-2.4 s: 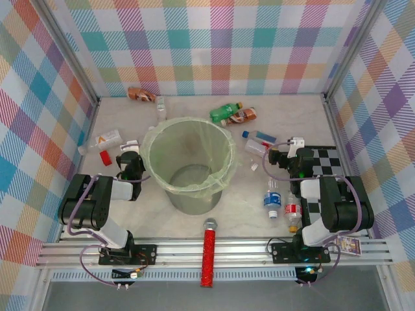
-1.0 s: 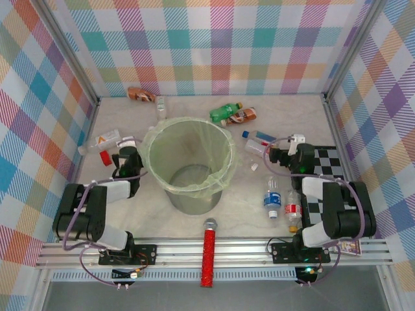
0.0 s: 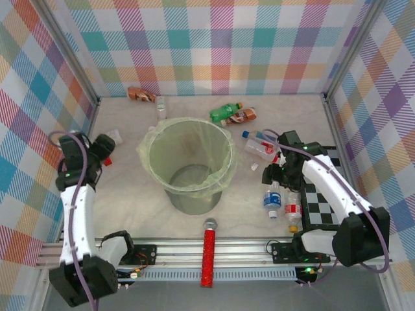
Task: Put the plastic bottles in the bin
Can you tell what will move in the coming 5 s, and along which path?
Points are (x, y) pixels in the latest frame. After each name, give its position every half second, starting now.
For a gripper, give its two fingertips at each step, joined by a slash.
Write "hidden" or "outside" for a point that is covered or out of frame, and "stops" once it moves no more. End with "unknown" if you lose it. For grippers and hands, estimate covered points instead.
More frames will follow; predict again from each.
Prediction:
bin with green liner: (190, 164) (191, 164) (192, 164) (194, 163) (201, 161) (210, 159) (210, 159) (211, 158) (212, 158) stops
blue-label bottle with white cap: (272, 198) (272, 198) (267, 196) (265, 156) (241, 136) (209, 153) (212, 168) hidden (207, 178) stops
robot's left gripper: (96, 156)/(108, 142) (135, 139)/(149, 131) (152, 154)/(165, 148) (152, 153)/(164, 148) (161, 149)/(173, 144) (169, 147)/(180, 143) (169, 146)/(180, 142) (169, 145)/(180, 142) stops
robot's right gripper: (267, 183)/(284, 186) (262, 191)/(280, 194) (260, 191)/(272, 194) (259, 155)/(271, 157) (232, 121)/(244, 121) (200, 152)/(211, 149) (201, 175)/(214, 172) (197, 165)/(215, 160) (242, 131)/(263, 130) (286, 189)/(311, 196) (279, 204)/(302, 211)

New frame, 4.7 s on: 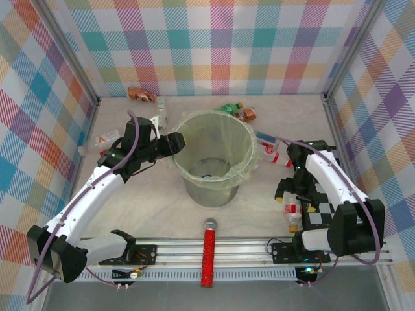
red-label bottle with orange cap: (293, 211) (289, 209) (277, 206) (278, 201) (287, 147) (240, 128) (214, 156) (216, 171) (220, 173) (225, 175) (227, 175)
robot's left gripper: (172, 145)/(184, 141) (172, 145)/(184, 141) (172, 145)/(184, 141) (172, 145)/(184, 141) (173, 144)/(185, 141) (180, 144)/(192, 142) stops
robot's right gripper: (282, 202)/(307, 209) (277, 202)/(299, 210) (267, 200)/(285, 206) (270, 197)/(283, 202) (279, 137)/(293, 141) (223, 123)/(236, 122) (207, 161)/(218, 159) (204, 169)/(221, 168) (204, 150)/(222, 148) (264, 118)/(284, 125) (273, 133)/(287, 151)

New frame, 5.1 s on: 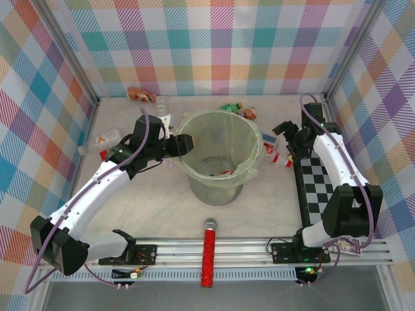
clear bottle with red cap: (267, 153) (267, 153) (267, 153) (267, 152) (270, 144) (277, 123) (285, 102) (223, 125) (216, 159) (221, 165) (217, 170)
robot's right gripper: (276, 135)/(288, 154) (281, 147)/(284, 166) (280, 151)/(279, 168) (280, 155)/(280, 166) (284, 145)/(284, 154) (305, 124)/(305, 132) (309, 90)/(312, 97) (224, 107)/(230, 108) (210, 144)/(218, 142) (204, 155)/(223, 149) (210, 125)/(231, 124)

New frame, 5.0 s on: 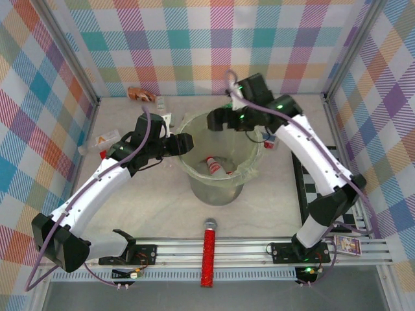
clear bottle with blue cap: (261, 139) (261, 139) (261, 139) (261, 136) (261, 134) (260, 133) (274, 121) (288, 108) (275, 112) (222, 138) (209, 151)
robot's right gripper: (210, 124)/(231, 124) (270, 93)/(282, 110) (274, 117)/(277, 137) (266, 128)/(267, 146) (263, 124)/(264, 142) (263, 127)/(264, 139) (282, 114)/(284, 127) (308, 97)/(315, 107) (271, 80)/(281, 85) (208, 124)/(219, 122) (204, 156)/(217, 155)

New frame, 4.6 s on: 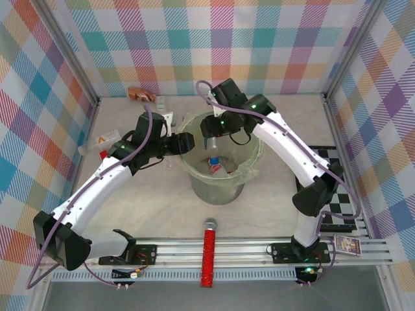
clear bottle with blue cap: (211, 144) (208, 153) (205, 161) (203, 167) stops
brown coffee bottle with cream cap: hidden hidden hidden hidden (240, 117) (240, 117) (240, 117) (240, 117) (240, 118) (245, 117) (265, 107)
robot's right gripper: (206, 130)/(217, 128) (202, 157)/(218, 156) (200, 150)/(219, 149) (214, 118)/(234, 119) (261, 111)/(280, 118) (251, 109)/(263, 123) (248, 111)/(257, 128) (246, 103)/(254, 120) (245, 107)/(251, 121) (250, 110)/(255, 121) (275, 97)/(280, 107)

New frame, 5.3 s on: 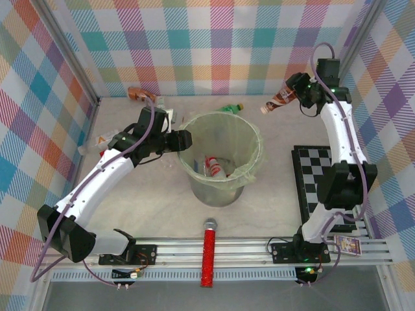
brown coffee bottle with cream cap: (280, 98) (263, 110) (230, 128) (215, 157) (209, 167) (213, 167) stops
robot's right gripper: (289, 84)/(297, 94) (284, 75)/(296, 81) (223, 108)/(235, 105) (204, 145)/(215, 141) (197, 158)/(211, 156) (198, 153)/(216, 150) (209, 120)/(227, 117) (267, 103)/(281, 114) (272, 139)/(277, 160) (252, 147)/(254, 168) (241, 145)/(242, 165)

